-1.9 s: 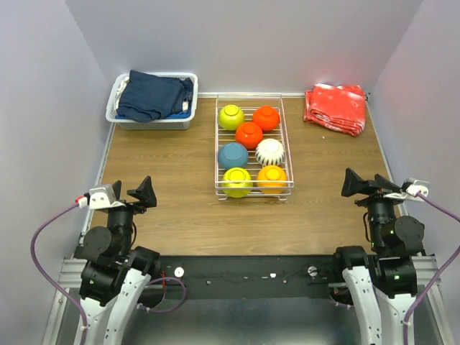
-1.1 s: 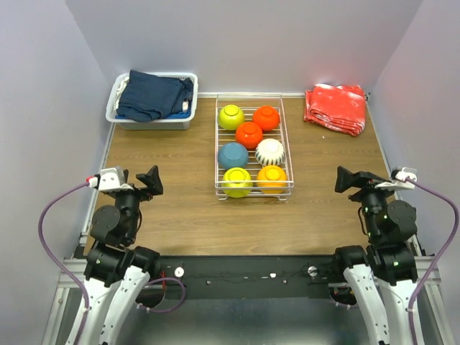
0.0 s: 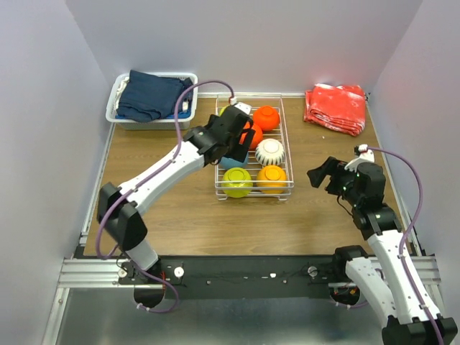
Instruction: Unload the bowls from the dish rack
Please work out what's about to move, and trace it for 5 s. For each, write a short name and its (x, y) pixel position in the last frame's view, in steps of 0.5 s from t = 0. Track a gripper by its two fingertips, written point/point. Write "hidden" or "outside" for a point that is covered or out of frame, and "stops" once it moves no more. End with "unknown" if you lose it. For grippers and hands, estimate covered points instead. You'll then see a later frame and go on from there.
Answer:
robot's left gripper: (216, 143)/(239, 152) (231, 144)/(252, 156) (235, 144)/(254, 158) (234, 144)/(251, 158) (232, 145)/(249, 159) stops
robot's right gripper: (309, 171)/(330, 177) (302, 176)/(322, 181) stops

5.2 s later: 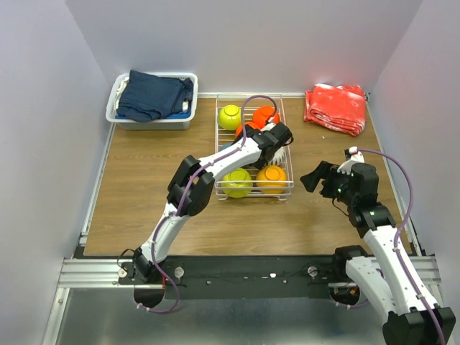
blue bowl: (233, 156) (233, 156) (233, 152) (232, 146) (232, 144) (232, 142) (232, 132) hidden hidden (252, 145) (257, 151)
robot's left gripper: (231, 149)/(248, 161) (231, 149)/(247, 160) (230, 143)/(246, 155) (225, 140)/(240, 151) (228, 143)/(239, 152) (229, 141)/(238, 149) (228, 131)/(238, 138) (226, 131)/(240, 137) (234, 142)/(249, 146) (244, 148)/(257, 149) (241, 151)/(257, 152)
robot's right gripper: (302, 177)/(322, 181) (302, 177)/(322, 181) (303, 177)/(322, 181) (303, 177)/(322, 181) (303, 176)/(323, 180) (303, 176)/(323, 180) (299, 174)/(318, 177) (285, 160)/(297, 162) (270, 149)/(278, 149) (255, 149)/(259, 148) (261, 149)/(261, 149)

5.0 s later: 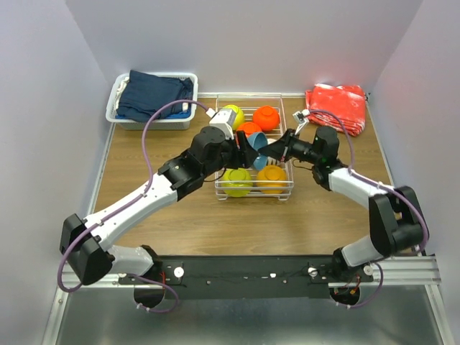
blue bowl: (257, 151) (293, 148) (331, 160) (336, 159) stops
robot's left gripper: (242, 151)/(257, 152) (182, 148)/(210, 152) (165, 168)/(192, 172) (162, 167)/(190, 170) (180, 160)/(206, 165) (223, 144)/(247, 146) (250, 147)/(271, 145) (251, 151)/(269, 145) (256, 153)/(272, 145) (257, 153)/(269, 145) (258, 151)/(268, 143)
robot's right gripper: (260, 150)/(260, 150) (312, 148)/(312, 148) (347, 171)/(347, 171) (344, 167)/(349, 171) (345, 145)/(365, 158) (318, 160)/(336, 168) (308, 163)/(326, 167) (307, 164)/(326, 168) stops

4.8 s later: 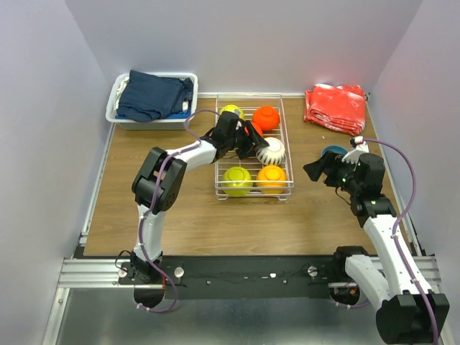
white striped bowl: (270, 151) (270, 147) (259, 144) (248, 144) (246, 144) (243, 143) (241, 140) (252, 150) (265, 159) (269, 162) (270, 162)
robot's left gripper: (258, 152)/(268, 144) (257, 149)/(268, 141) (247, 145)/(259, 137) (231, 140)/(247, 136) (231, 144)/(245, 136) (231, 145)/(244, 135) (227, 135)/(244, 136) (234, 137)/(248, 150) (256, 157)/(265, 173) (265, 160)/(270, 173) (271, 164)/(273, 174)
robot's right gripper: (305, 166)/(323, 169) (302, 165)/(320, 168) (284, 169)/(302, 167) (284, 158)/(304, 155) (254, 170)/(275, 155) (245, 168)/(266, 152) (255, 156)/(281, 144) (283, 153)/(311, 149) (285, 141)/(311, 140) (275, 146)/(299, 143) (277, 158)/(293, 154)

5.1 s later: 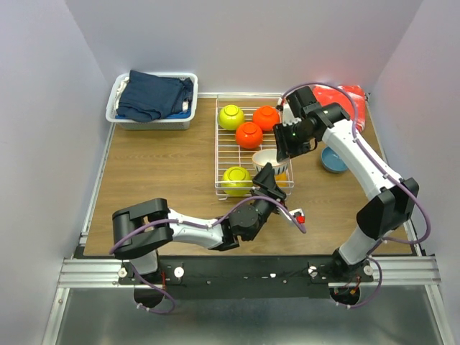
white striped bowl: (270, 162) (272, 161) (288, 151) (325, 139) (338, 150) stops
robot's left gripper: (271, 165)/(272, 175) (271, 166)/(272, 176) (260, 157)/(273, 176) (216, 148)/(240, 166) (191, 152)/(216, 161) (187, 152)/(213, 160) (187, 152)/(213, 160) (187, 152)/(213, 160) (190, 154)/(215, 163) (212, 134)/(234, 147) (253, 128)/(262, 149)
robot's right gripper: (277, 160)/(289, 157) (281, 160)/(281, 160) (296, 143)/(296, 143) (342, 144)/(342, 144) (350, 159)/(350, 159) (347, 154)/(353, 157) (349, 154)/(354, 157) (351, 159)/(351, 159) (345, 146)/(361, 155) (332, 146)/(353, 158) (325, 154)/(344, 164)

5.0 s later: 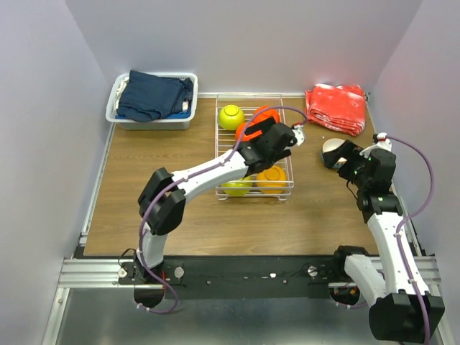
red-orange bowl: (249, 135) (249, 135) (249, 135) (249, 135) (249, 135) (247, 130) (246, 124) (239, 126) (261, 143) (268, 145) (284, 150)
robot's left gripper: (251, 128)/(262, 149) (254, 120)/(261, 141) (252, 126)/(258, 147) (251, 129)/(257, 149) (250, 130)/(255, 147) (253, 132)/(257, 148) (247, 124)/(258, 139) (235, 123)/(253, 129) (248, 142)/(262, 141) (254, 145)/(265, 143) (235, 143)/(253, 144)
robot's right gripper: (325, 153)/(345, 163) (323, 155)/(342, 164) (321, 157)/(341, 165) (320, 158)/(339, 166) (318, 159)/(337, 167) (317, 159)/(337, 167) (312, 156)/(330, 162) (293, 152)/(306, 156) (275, 145)/(282, 149) (270, 147)/(271, 147) (287, 149)/(287, 149)

